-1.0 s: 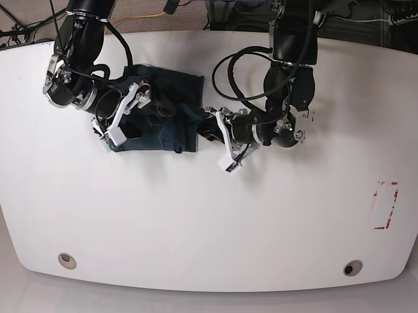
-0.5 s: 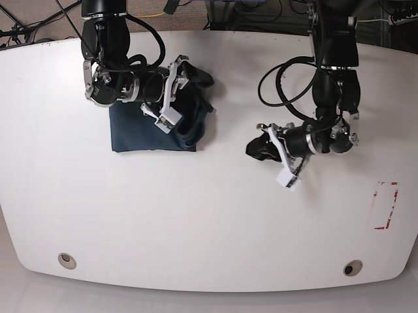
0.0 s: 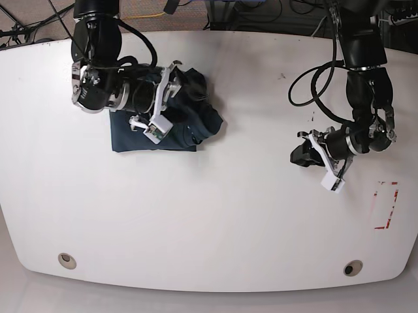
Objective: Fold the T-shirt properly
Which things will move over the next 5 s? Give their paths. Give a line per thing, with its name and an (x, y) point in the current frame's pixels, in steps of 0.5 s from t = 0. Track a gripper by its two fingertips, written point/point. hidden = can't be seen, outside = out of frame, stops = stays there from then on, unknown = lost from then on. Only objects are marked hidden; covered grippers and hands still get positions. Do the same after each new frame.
dark blue T-shirt: (164, 110) (164, 110) (165, 109) (165, 109) (165, 109) (166, 109) (169, 111) (196, 115) (240, 119) (259, 120) (260, 122)
robot's left gripper: (298, 169)/(295, 167) (283, 157)/(280, 155) (267, 154)/(264, 151) (241, 139)/(239, 135) (190, 116)/(188, 112) (178, 94)/(177, 89) (203, 115)/(202, 111) (231, 148)/(229, 144) (246, 178)/(244, 174) (257, 157)/(253, 154) (254, 146)/(242, 141)
robot's right gripper: (207, 97)/(191, 116) (189, 99)/(174, 113) (219, 79)/(205, 97) (169, 113)/(152, 128) (125, 145)/(119, 148) (125, 149)/(119, 151) (124, 132)/(119, 134) (145, 110)/(140, 113) (218, 93)/(214, 98) (230, 104)/(225, 109) (169, 124)/(164, 127)

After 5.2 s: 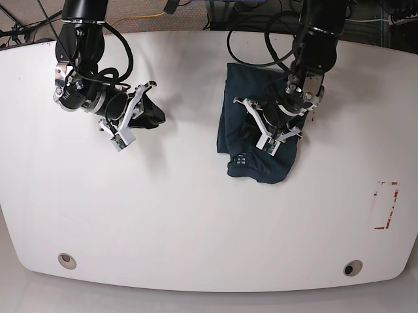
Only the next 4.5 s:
dark blue T-shirt: (261, 123) (310, 116) (358, 109) (406, 102) stops
robot's left gripper: (258, 144)/(247, 139) (344, 141)/(334, 136) (413, 133)/(404, 128) (403, 182)/(392, 176) (341, 164)/(328, 160) (313, 81)/(300, 77) outside outside outside (298, 6)/(290, 4)
robot's right gripper: (162, 123)/(157, 127) (158, 116)/(153, 120) (159, 116)/(154, 120) (126, 124)/(120, 128) (113, 131)/(105, 134) (110, 75)/(104, 77) (120, 7)/(114, 8) outside outside outside

